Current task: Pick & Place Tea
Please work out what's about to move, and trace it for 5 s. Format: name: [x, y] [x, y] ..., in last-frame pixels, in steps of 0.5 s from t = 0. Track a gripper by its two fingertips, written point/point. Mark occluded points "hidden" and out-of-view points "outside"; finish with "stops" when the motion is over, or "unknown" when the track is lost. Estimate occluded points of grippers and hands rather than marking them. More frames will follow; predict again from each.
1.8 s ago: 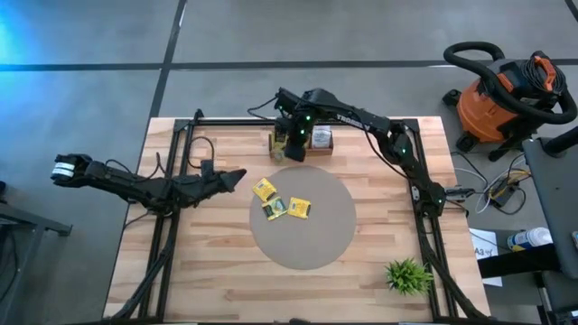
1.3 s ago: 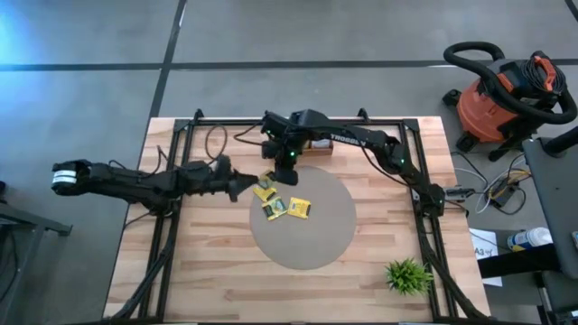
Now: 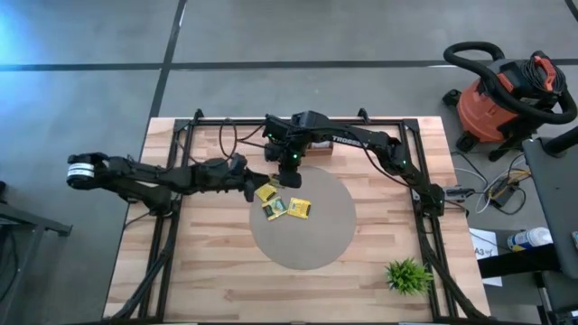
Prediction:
green and yellow tea bag: [276, 181] [278, 162] [279, 142] stops
robot's left gripper: [268, 177]/[270, 179] [268, 177]/[269, 179] [265, 175]/[266, 177] [265, 174]/[266, 176] [265, 173]/[266, 176] [264, 173]/[266, 175] [264, 173]/[266, 175] [264, 173]/[266, 175] [264, 174]/[266, 175] [261, 195]/[262, 198] [253, 187]/[254, 190]
robot's right gripper: [281, 179]/[281, 179] [281, 168]/[281, 168] [281, 135]/[281, 135] [282, 139]/[282, 139] [284, 143]/[284, 143] [282, 139]/[282, 139] [280, 141]/[280, 137] [278, 135]/[279, 128] [288, 149]/[290, 143] [282, 190]/[283, 185] [272, 199]/[275, 196]

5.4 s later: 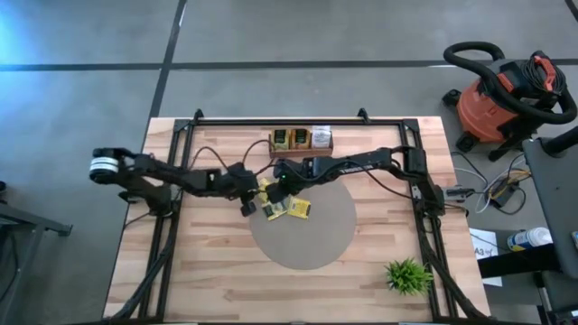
yellow-backed tea bag: [265, 190] [267, 191] [270, 192] [271, 193] [266, 184] [257, 162] [252, 149] [254, 147] stops
round grey mat: [303, 218] [307, 218] [311, 216] stops
robot's left gripper: [258, 188]/[260, 192] [267, 192]/[268, 195] [266, 192]/[268, 196] [269, 193]/[270, 196] [268, 188]/[269, 192] [251, 169]/[253, 173] [245, 158]/[248, 162] [241, 156]/[244, 159] [245, 154]/[247, 158] [248, 152]/[250, 156] [248, 146]/[251, 150]
robot's right gripper: [276, 194]/[281, 192] [280, 194]/[285, 192] [280, 192]/[284, 190] [273, 192]/[276, 190] [273, 192]/[273, 192] [257, 155]/[257, 155] [255, 150]/[255, 150] stops

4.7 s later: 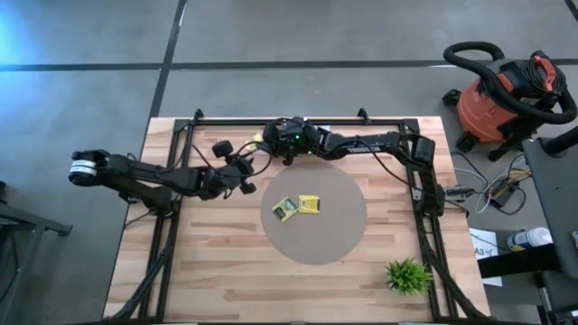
yellow-backed tea bag: [256, 144] [253, 145] [252, 145] [252, 146] [252, 146] hidden [273, 143] [282, 142] [280, 141] [277, 141] [275, 140]
robot's left gripper: [251, 153]/[253, 157] [247, 145]/[250, 149] [248, 148]/[250, 151] [248, 148]/[248, 148] [246, 149]/[246, 149] [260, 160]/[260, 160] [276, 147]/[276, 147] [275, 139]/[275, 139] [275, 144]/[275, 144] [269, 142]/[269, 144] [265, 139]/[266, 143]
robot's right gripper: [256, 146]/[256, 146] [256, 148]/[256, 148] [255, 146]/[255, 146] [255, 147]/[255, 147] [253, 146]/[257, 149] [292, 146]/[299, 143] [309, 145]/[316, 141] [313, 148]/[319, 144] stops

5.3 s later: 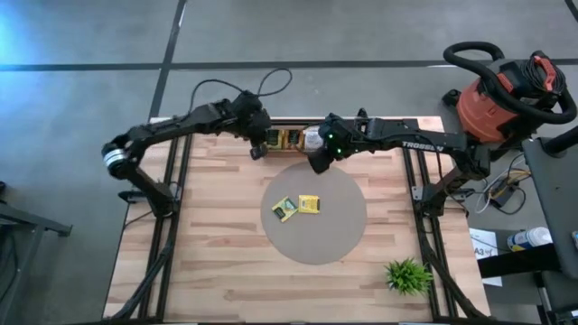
robot's left gripper: [267, 135]/[268, 139] [269, 197]/[269, 201] [263, 208]/[264, 211] [269, 209]/[270, 212] [275, 208]/[277, 210] [271, 206]/[273, 208] [275, 206]/[278, 208] [274, 209]/[276, 211] [275, 211]/[277, 213] [279, 213]/[281, 215] [278, 215]/[279, 217]
robot's right gripper: [316, 156]/[321, 153] [309, 198]/[313, 195] [295, 216]/[298, 213] [293, 215]/[295, 213] [291, 214]/[292, 212] [291, 214]/[293, 212] [289, 214]/[291, 212] [289, 215]/[291, 213] [285, 213]/[286, 211] stops

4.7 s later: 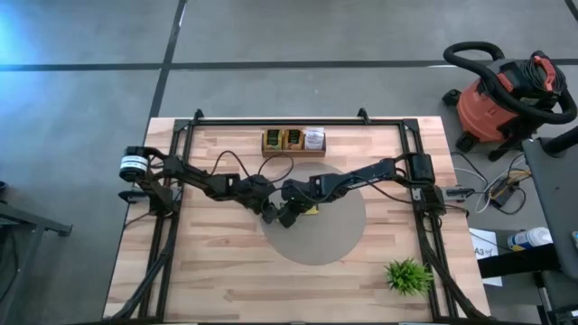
green and yellow tea bag: [284, 209] [285, 213] [287, 215] [288, 216] [287, 216] [284, 216] [282, 215] [279, 208] [269, 185] stops
robot's left gripper: [278, 214]/[280, 216] [275, 215]/[276, 216] [276, 219]/[278, 220] [278, 217]/[280, 218] [278, 216]/[280, 218] [278, 218]/[279, 219] [280, 215]/[281, 216] [278, 214]/[278, 214] [256, 189]/[256, 189] [259, 184]/[259, 184] [265, 189]/[265, 189]
robot's right gripper: [285, 212]/[286, 211] [287, 210]/[288, 208] [293, 215]/[295, 213] [294, 214]/[296, 212] [303, 222]/[304, 220] [298, 225]/[299, 222] [291, 224]/[292, 222] [288, 219]/[289, 217] [292, 182]/[293, 180] [277, 186]/[278, 181] [278, 188]/[281, 178]

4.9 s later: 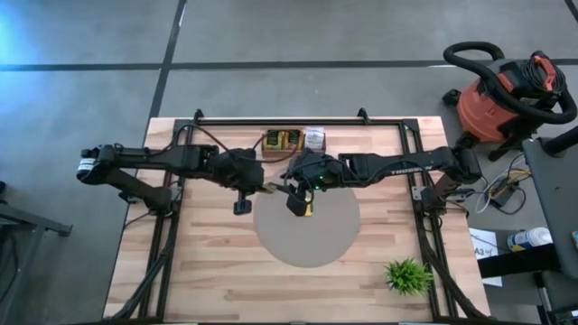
green and yellow tea bag: [268, 188] [270, 182] [271, 176] [272, 165] [265, 132] [262, 119] [261, 120] [261, 121] [262, 120] [264, 127] [274, 149]
robot's left gripper: [264, 189]/[264, 189] [270, 188]/[270, 188] [269, 180]/[269, 182] [251, 157]/[254, 163] [226, 139]/[225, 142] [252, 134]/[252, 137] [256, 131]/[256, 134] [256, 126]/[256, 128] [255, 125]/[255, 125] [247, 115]/[247, 115] [266, 154]/[266, 154]
robot's right gripper: [278, 188]/[281, 179] [278, 190]/[279, 186] [278, 188]/[278, 187] [273, 164]/[273, 164] [270, 117]/[270, 117] [260, 123]/[260, 123] [259, 123]/[259, 123] [258, 126]/[258, 126] [257, 127]/[258, 127] [256, 140]/[260, 135] [285, 153]/[292, 141]

